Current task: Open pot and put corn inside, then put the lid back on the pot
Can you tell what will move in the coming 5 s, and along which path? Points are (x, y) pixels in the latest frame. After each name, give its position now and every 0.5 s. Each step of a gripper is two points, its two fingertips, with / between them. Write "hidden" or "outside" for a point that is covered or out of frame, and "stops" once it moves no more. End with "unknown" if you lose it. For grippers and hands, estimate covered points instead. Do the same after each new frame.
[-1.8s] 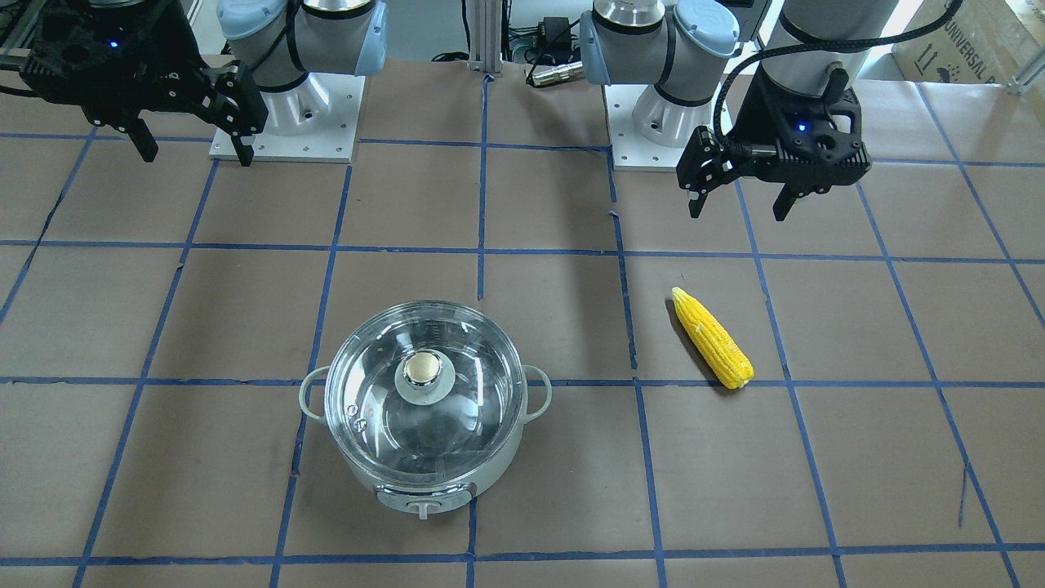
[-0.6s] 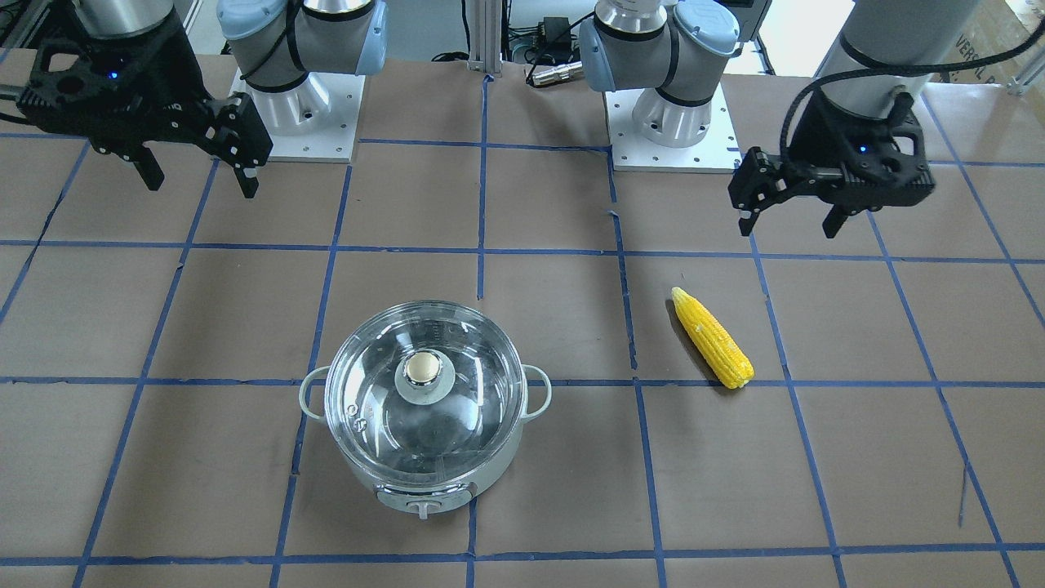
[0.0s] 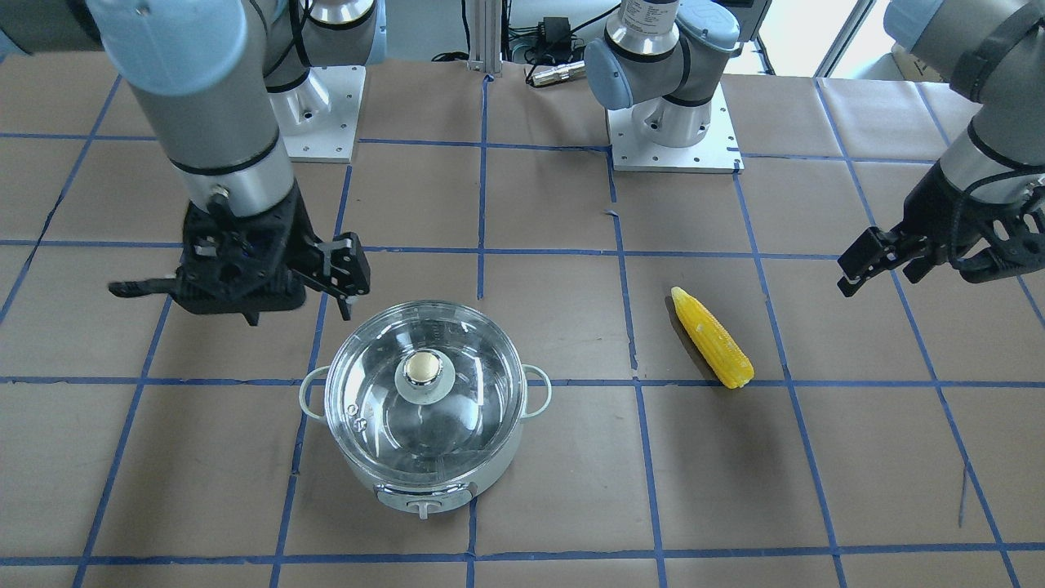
yellow corn cob: (712, 338) (712, 338) (712, 338) (712, 338) (712, 338) (712, 338) (715, 332) (719, 324) (718, 317) (705, 310) (696, 305)
robot's left gripper: (902, 277)/(842, 289) (829, 272)/(790, 300) (772, 285)/(730, 314) (762, 310)/(721, 338) (757, 331)/(718, 359) (743, 334)/(705, 362) (724, 345)/(706, 358) (723, 341)/(715, 347) (738, 321)/(729, 328) (719, 314)/(710, 322) (712, 314)/(703, 322)
robot's right gripper: (345, 311)/(260, 314) (407, 354)/(327, 364) (411, 358)/(335, 361) (415, 366)/(342, 357) (442, 376)/(370, 370) (447, 375)/(378, 374) (451, 372)/(382, 373) (446, 371)/(380, 375) (437, 374)/(390, 377) (436, 374)/(396, 376) (436, 367)/(395, 368)

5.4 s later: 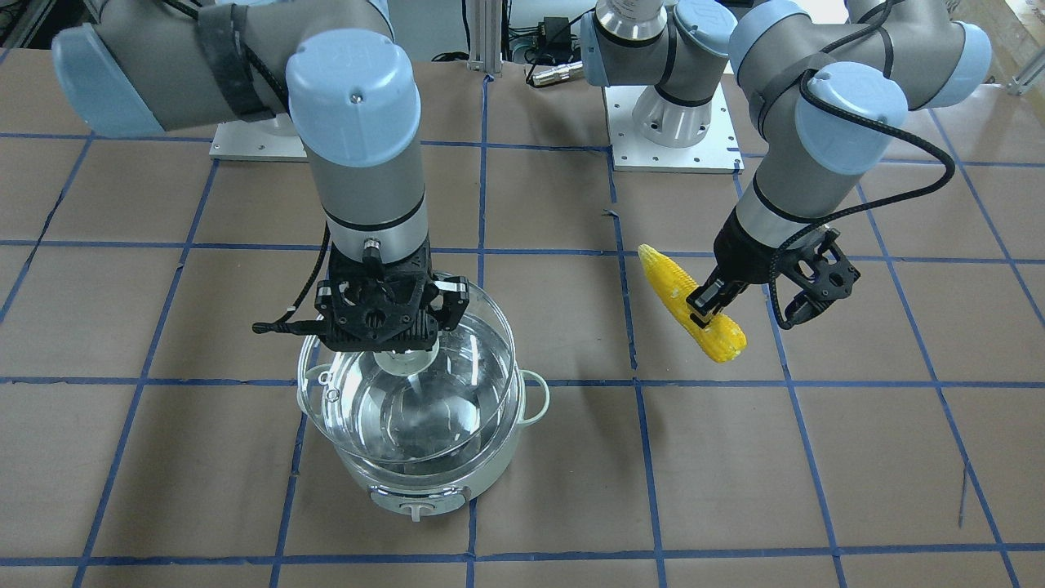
glass pot lid with knob: (410, 371) (363, 298) (316, 225) (269, 152) (269, 168) (271, 187) (264, 201) (255, 214) (246, 227) (271, 278) (308, 344)
yellow corn cob: (692, 304) (649, 297) (606, 291) (563, 284) (518, 313) (473, 343) (459, 363) (455, 381) (452, 399) stops
robot's left gripper: (708, 313)/(699, 321) (686, 302)/(677, 311) (629, 295)/(621, 304) (583, 293)/(574, 303) (520, 338)/(511, 349) (492, 350)/(478, 367) (498, 335)/(455, 382) (593, 341)/(538, 379) (729, 284)/(664, 303) (784, 201)/(710, 208) (757, 180)/(685, 178)
robot's right gripper: (424, 342)/(380, 343) (322, 252)/(268, 253) (266, 134)/(209, 134) (284, 116)/(234, 117) (277, 124)/(230, 124) (285, 161)/(241, 161) (285, 166)/(240, 165) (277, 176)/(231, 176) (258, 201)/(212, 200) (255, 232)/(208, 230) (306, 338)/(262, 339)

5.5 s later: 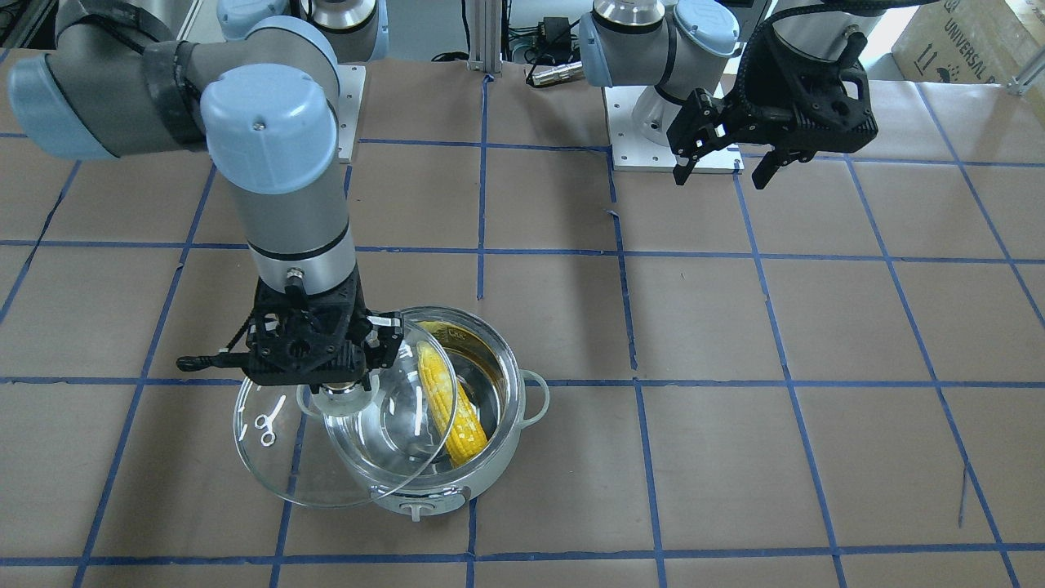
glass pot lid with knob: (346, 410) (380, 416) (409, 402) (417, 397) stops
robot's left gripper: (752, 185)/(680, 181) (751, 184)/(680, 181) (745, 185)/(674, 181) (743, 186)/(673, 182) (743, 185)/(673, 181) (751, 193)/(680, 190) (752, 193)/(682, 193) (763, 190)/(693, 195) stops
robot's right gripper: (366, 383)/(321, 385) (401, 395)/(357, 396) (427, 381)/(386, 383) (435, 374)/(394, 376) (444, 372)/(403, 374) (438, 375)/(398, 377) (438, 376)/(397, 377) (439, 375)/(399, 376) (439, 373)/(398, 374) (454, 374)/(379, 376) (366, 362)/(274, 365)

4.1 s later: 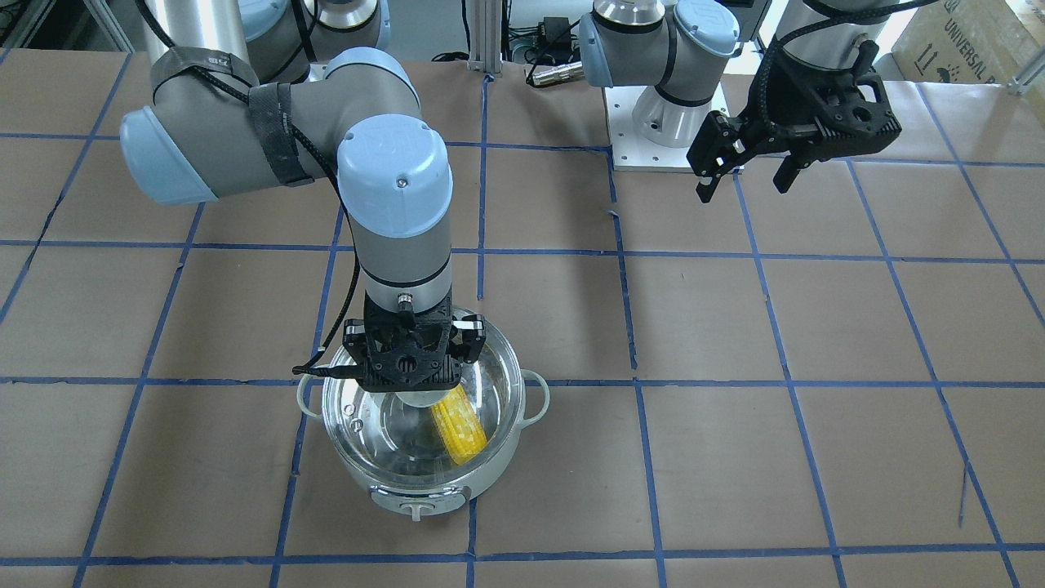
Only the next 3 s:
robot's left gripper: (775, 189)/(705, 198) (775, 194)/(705, 201) (767, 192)/(696, 198) (759, 192)/(690, 196) stops
robot's right gripper: (443, 373)/(395, 374) (447, 378)/(368, 380) (333, 340)/(238, 343) (264, 232)/(170, 233) (262, 174)/(173, 172) (259, 172)/(170, 170) (255, 172)/(165, 168)

